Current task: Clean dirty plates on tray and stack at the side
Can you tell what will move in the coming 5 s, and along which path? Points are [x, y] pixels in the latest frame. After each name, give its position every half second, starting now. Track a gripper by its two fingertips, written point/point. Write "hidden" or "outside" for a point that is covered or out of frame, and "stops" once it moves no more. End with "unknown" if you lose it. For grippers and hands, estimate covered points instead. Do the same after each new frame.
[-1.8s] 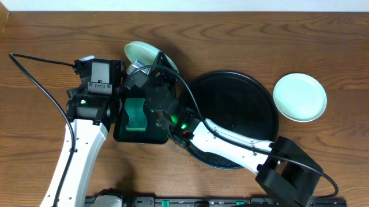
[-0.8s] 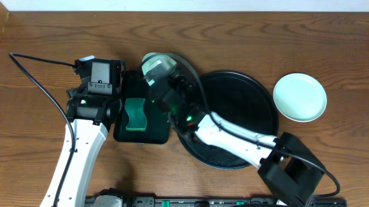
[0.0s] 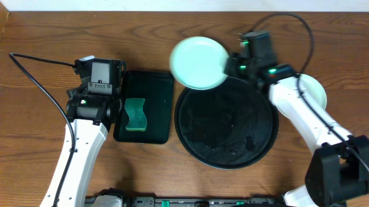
pale green plate: [199, 63] [260, 70] [297, 89] [300, 95] stops
robot's right gripper: [228, 63]/[228, 63] [286, 81]/[286, 81] [322, 103]/[322, 103] [328, 110]/[328, 110] [317, 107]/[328, 116] [285, 97]/[296, 103] [213, 82]/[222, 83] [175, 101]/[184, 100] [162, 86]/[171, 86] [155, 96]/[178, 95] [163, 101]/[169, 101]

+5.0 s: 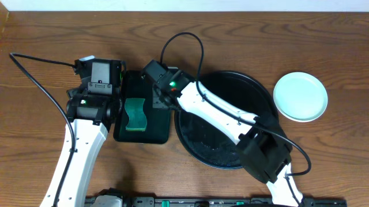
robot's right gripper: [163, 101]/[169, 101] [166, 107]/[171, 107] [168, 109]/[171, 110] [171, 110]/[171, 110] [171, 109]/[172, 109] [172, 109]/[172, 109] [175, 110]/[175, 110] [176, 110]/[176, 110] [174, 101]/[189, 101] [198, 90]/[226, 86] [204, 88]/[231, 83]

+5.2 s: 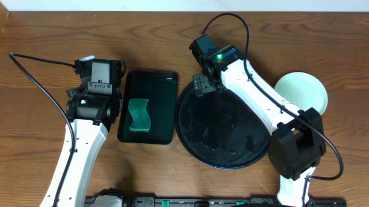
robot's right gripper: [204, 88]/[231, 83] [204, 88]/[231, 83] [204, 88]/[231, 83] [204, 84]/[233, 79] [216, 67]/[252, 64] [273, 61]/[314, 64] [330, 98]/outside outside outside outside outside

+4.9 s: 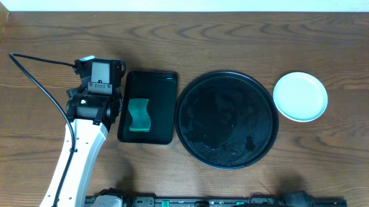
robot's right gripper: outside outside [343, 120]/outside [323, 113]/[352, 116] [303, 108]/[329, 114] [279, 112]/[311, 115] [269, 118]/[301, 117] stops

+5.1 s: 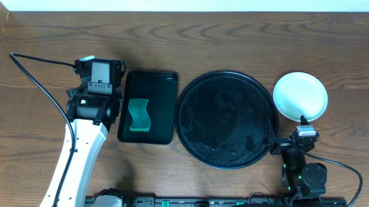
robot's left gripper: [76, 95]/[102, 86] [65, 96]/[92, 84] [46, 108]/[75, 91] [39, 123]/[69, 105] [27, 161]/[55, 142] [38, 164]/[63, 146] [40, 130]/[56, 121] [57, 119]/[72, 114] [70, 116]/[83, 111] [77, 116]/[89, 111] [85, 118]/[99, 109]

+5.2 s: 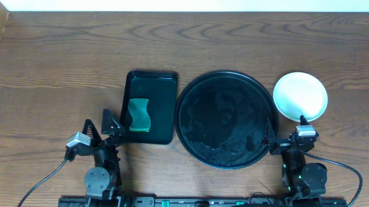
robot's left gripper: [88, 121]/[105, 111] [93, 123]/[114, 115] [103, 119]/[127, 117] [107, 118]/[132, 118] stops

